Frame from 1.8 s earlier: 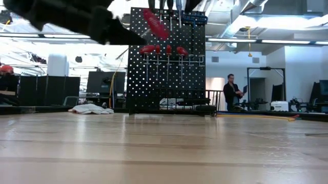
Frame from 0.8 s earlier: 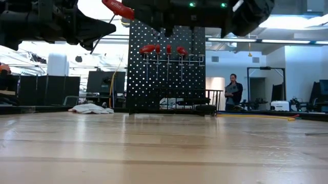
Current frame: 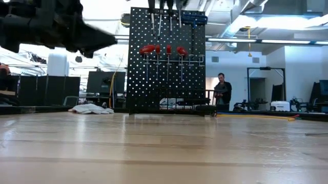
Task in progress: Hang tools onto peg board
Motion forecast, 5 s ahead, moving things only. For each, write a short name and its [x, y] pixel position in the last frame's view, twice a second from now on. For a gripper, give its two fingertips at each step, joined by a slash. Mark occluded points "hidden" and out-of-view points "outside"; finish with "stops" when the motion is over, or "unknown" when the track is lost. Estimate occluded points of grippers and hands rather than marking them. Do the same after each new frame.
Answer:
red T-handle hex key: hidden [191, 32] [191, 39] [192, 50] [192, 61] stops
red T-handle hex key: [322, 134] [322, 134] [322, 134] [322, 134] [322, 134] [322, 134] [322, 134] [264, 124] [198, 119] stops
robot's left gripper: [114, 38]/[112, 37] [111, 58]/[107, 55] [111, 59]/[107, 55] [111, 59]/[107, 55] [111, 59]/[106, 55] [110, 52]/[103, 50] [125, 68]/[119, 69] [133, 74]/[127, 74] [154, 81]/[153, 82] [180, 116]/[184, 118] [181, 126]/[181, 126]
robot's right gripper: [126, 9]/[127, 10] [189, 11]/[190, 11] [190, 31]/[191, 31] [191, 43]/[194, 44] [194, 37]/[199, 38] [324, 77]/[314, 81] outside [260, 129]/[265, 128] [212, 80]/[217, 81] [243, 111]/[248, 108] [232, 103]/[236, 101]

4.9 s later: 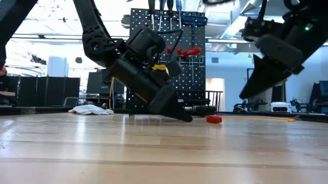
red T-handle hex key: [201, 119] [171, 100] [143, 53] [151, 30] [193, 23] [206, 32] [203, 54] [202, 61] stops
robot's left gripper: [181, 124]/[182, 125] [164, 107]/[164, 107] [133, 62]/[133, 62] [130, 46]/[130, 46] [136, 81]/[132, 79] [132, 92]/[128, 89] [132, 92]/[127, 90] [132, 92]/[127, 90] [124, 49]/[121, 46] [95, 20]/[95, 20] [82, 20]/[82, 20]
robot's right gripper: [235, 105]/[240, 103] [220, 100]/[219, 96] [176, 53]/[172, 41] [150, 44]/[149, 39] [188, 15]/[189, 16] [206, 24]/[207, 24] [202, 47]/[203, 47] [200, 57]/[203, 56] [218, 49]/[221, 49] [228, 43]/[227, 45] [241, 37]/[241, 38]

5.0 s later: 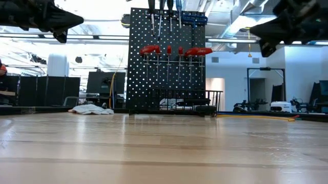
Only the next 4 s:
robot's left gripper: [82, 20]/[82, 20] [85, 36]/[85, 36] [85, 49]/[85, 48] [85, 51]/[85, 51] [81, 43]/[81, 43] [77, 42]/[77, 42] stops
robot's right gripper: [240, 38]/[239, 39] [261, 34]/[260, 35] [260, 39]/[260, 40] [257, 63]/[256, 63] [259, 58]/[258, 58] [263, 42]/[262, 43] [262, 47]/[261, 47] stops

